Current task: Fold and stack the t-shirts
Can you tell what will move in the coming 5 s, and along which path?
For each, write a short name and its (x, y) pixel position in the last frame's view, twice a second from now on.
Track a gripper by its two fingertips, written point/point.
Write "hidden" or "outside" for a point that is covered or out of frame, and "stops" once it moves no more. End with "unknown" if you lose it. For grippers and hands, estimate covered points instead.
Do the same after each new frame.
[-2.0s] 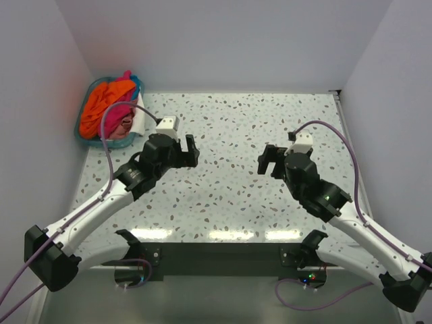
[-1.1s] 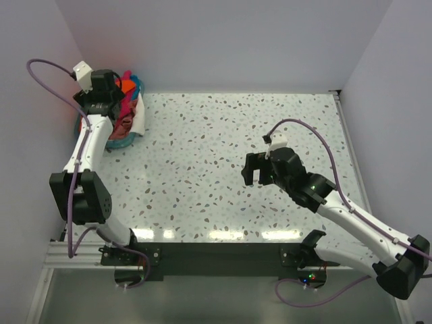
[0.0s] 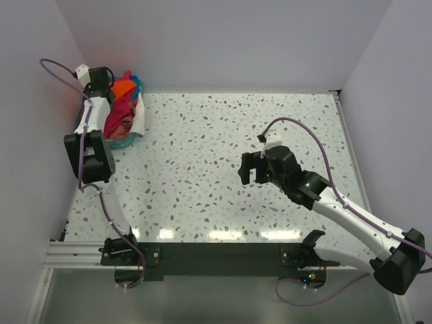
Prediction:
orange t-shirt: (103, 105) (109, 90) (185, 66) (219, 150) (225, 169) (225, 169) (225, 169) (225, 169) (225, 169) (225, 167) (225, 162)
robot's left gripper: (102, 101)/(102, 101) (102, 45)/(102, 45) outside (195, 85)/(200, 84) (184, 144)/(193, 142) (200, 202)/(210, 203) (195, 219)/(209, 221) (196, 223)/(204, 224) (197, 224)/(201, 224) (193, 213)/(193, 213) (177, 167)/(177, 167)
robot's right gripper: (239, 171)/(261, 166) (238, 168)/(260, 162) (245, 150)/(270, 147) (250, 153)/(276, 152) (256, 185)/(276, 186) (241, 195)/(256, 194) (245, 196)/(248, 196) (244, 196)/(252, 195) (241, 198)/(248, 197) (253, 194)/(253, 194) (281, 172)/(281, 172)

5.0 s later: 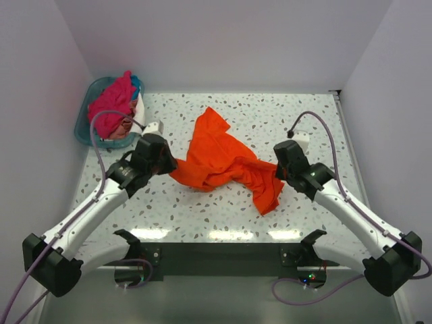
orange t-shirt: (225, 162) (233, 108) (206, 49) (218, 138) (217, 151) (217, 151) (217, 151) (217, 151) (216, 152) (212, 154) (212, 154)
robot's left gripper: (176, 161)/(176, 161) (157, 38)/(157, 38) (129, 16)/(129, 16) (156, 168)/(160, 166) (149, 185)/(154, 181) (149, 185)/(156, 178) (147, 161)/(154, 153) (149, 163)/(154, 159) (141, 167)/(141, 167) (128, 166)/(139, 155) (150, 206)/(156, 201)
robot's right gripper: (282, 168)/(282, 168) (292, 61)/(292, 61) (312, 49)/(312, 49) (287, 179)/(293, 181) (282, 183)/(298, 191) (281, 187)/(296, 195) (280, 187)/(295, 195) (282, 187)/(296, 195) (285, 187)/(295, 194) (283, 186)/(296, 193) (285, 184)/(297, 191)

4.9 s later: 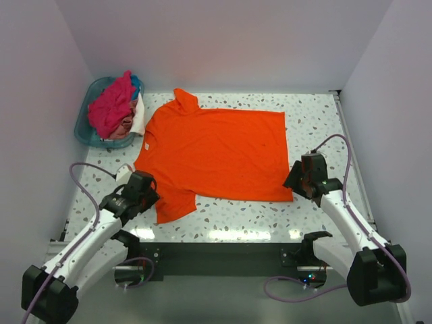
orange t-shirt: (212, 154) (212, 154) (212, 154) (212, 154) (212, 154) (213, 154) (215, 155) (218, 150) (217, 144) (217, 140) (217, 139)
robot's left gripper: (149, 200)/(156, 195) (155, 216)/(161, 212) (156, 219)/(162, 215) (164, 210)/(164, 210) (166, 204)/(166, 204) (166, 201)/(166, 201) (165, 201)/(165, 201) (171, 164)/(171, 164) (169, 138)/(169, 138) (168, 125)/(168, 125) (167, 126)/(167, 126)
robot's right gripper: (285, 184)/(297, 190) (285, 185)/(297, 191) (284, 186)/(296, 192) (283, 187)/(294, 193) (284, 191)/(294, 197) (286, 200)/(287, 201) (291, 199)/(291, 199) (287, 173)/(287, 173) (285, 160)/(285, 160) (291, 155)/(291, 155) (289, 147)/(289, 147)

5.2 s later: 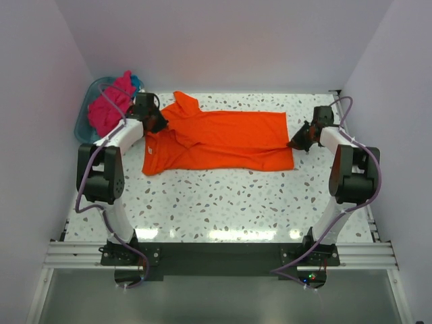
orange t-shirt: (217, 138) (217, 138) (217, 138) (217, 138) (217, 138) (218, 139) (220, 147) (222, 161) (221, 167) stops
robot's left gripper: (166, 125)/(166, 125) (158, 126)/(158, 126) (151, 131)/(161, 123) (146, 172)/(156, 164) (148, 178)/(158, 170) (149, 169)/(150, 168) (143, 166)/(143, 166) (137, 195)/(148, 185) (156, 171)/(157, 171) (168, 173)/(168, 173) (177, 161)/(178, 160)
robot's right gripper: (289, 145)/(289, 145) (289, 145)/(289, 145) (286, 137)/(298, 148) (285, 160)/(296, 169) (284, 161)/(293, 168) (288, 167)/(288, 167) (298, 169)/(298, 169) (300, 184)/(310, 194) (262, 165)/(274, 167) (210, 171)/(219, 167) (203, 173)/(212, 169)

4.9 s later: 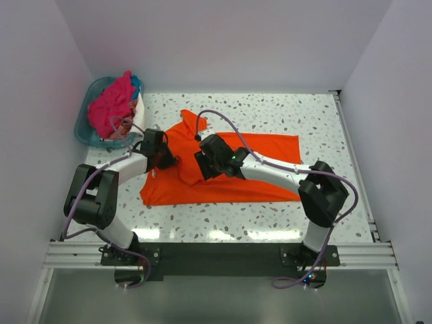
robot's left gripper: (176, 162)/(176, 162) (182, 153)/(183, 153) (180, 140)/(182, 139) (171, 127)/(174, 126) (167, 129)/(170, 126) (169, 113)/(178, 109) (172, 116)/(181, 113) (179, 111)/(187, 109) (185, 108)/(185, 108) (185, 103)/(185, 103) (183, 94)/(183, 94)
robot's right gripper: (203, 173)/(212, 169) (204, 172)/(213, 168) (221, 153)/(230, 151) (189, 192)/(193, 189) (196, 172)/(201, 170) (215, 160)/(220, 160) (263, 134)/(268, 136) (275, 133)/(280, 136) (292, 134)/(298, 138) (295, 135)/(299, 137) (297, 134)/(297, 134)

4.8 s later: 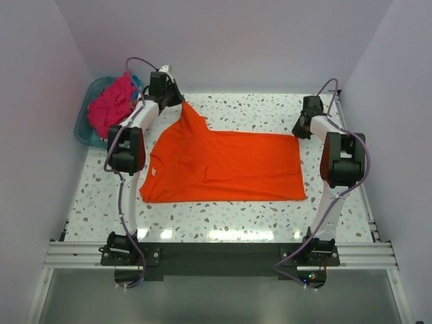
robot's left gripper: (184, 99)/(184, 99) (180, 92)/(180, 92) (171, 103)/(171, 103) (164, 137)/(164, 137) (156, 172)/(163, 167) (161, 166)/(166, 163) (174, 158)/(179, 156) (188, 164)/(191, 164) (196, 175)/(198, 175) (181, 155)/(182, 155) (178, 165)/(179, 165)
robot's right gripper: (297, 136)/(297, 136) (297, 132)/(297, 132) (301, 131)/(301, 131) (304, 147)/(304, 147) (296, 166)/(303, 171) (276, 160)/(283, 163) (256, 158)/(263, 159) (257, 159)/(264, 161) stops

